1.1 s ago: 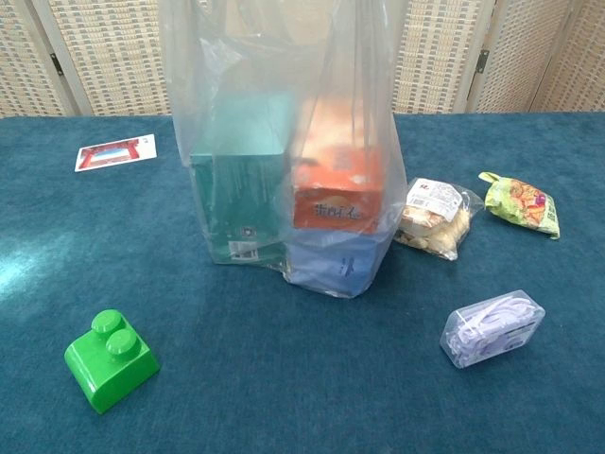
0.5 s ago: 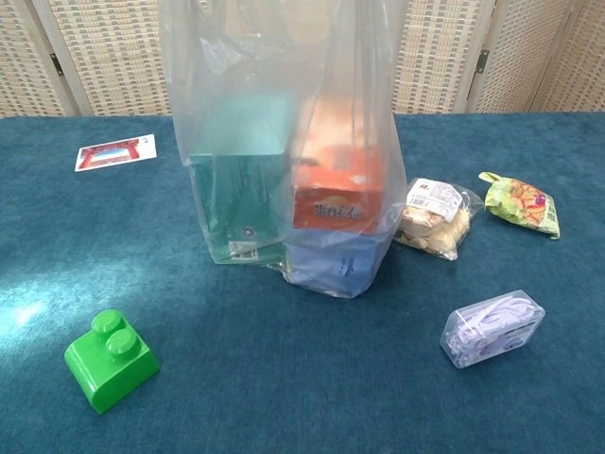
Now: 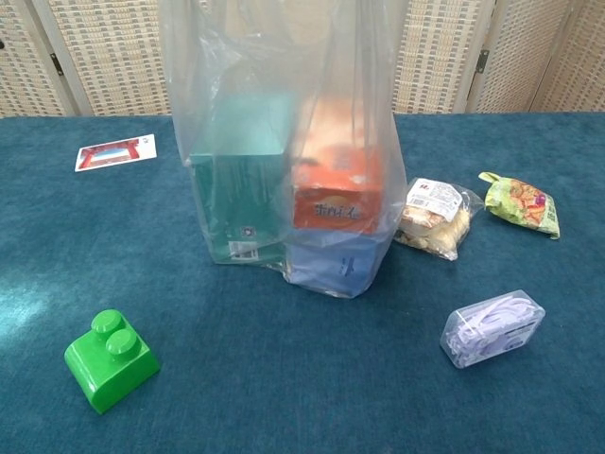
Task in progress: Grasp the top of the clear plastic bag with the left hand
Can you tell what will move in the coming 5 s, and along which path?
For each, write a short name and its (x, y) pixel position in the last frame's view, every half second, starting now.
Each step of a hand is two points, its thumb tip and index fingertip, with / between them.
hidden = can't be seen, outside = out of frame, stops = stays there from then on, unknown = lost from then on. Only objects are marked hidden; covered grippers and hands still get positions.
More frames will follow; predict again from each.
left robot hand: outside (35, 0)/(83, 14) (111, 0)/(160, 15) (167, 0)/(215, 10) (193, 0)/(241, 7) (215, 0)/(262, 4) outside outside outside outside outside

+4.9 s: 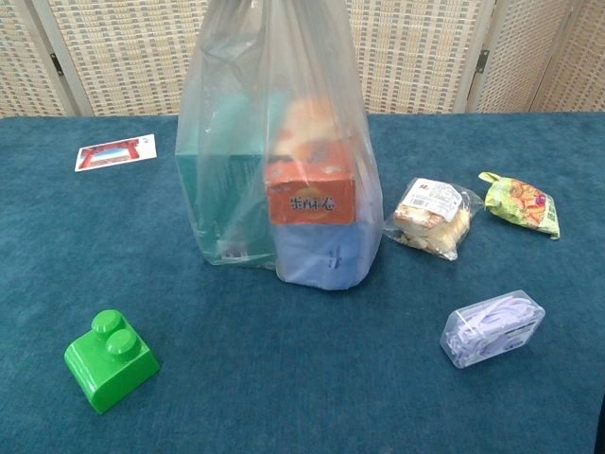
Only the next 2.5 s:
clear plastic bag with boxes: (279, 147) (277, 149) (277, 151) (273, 148) (266, 144) (240, 149)

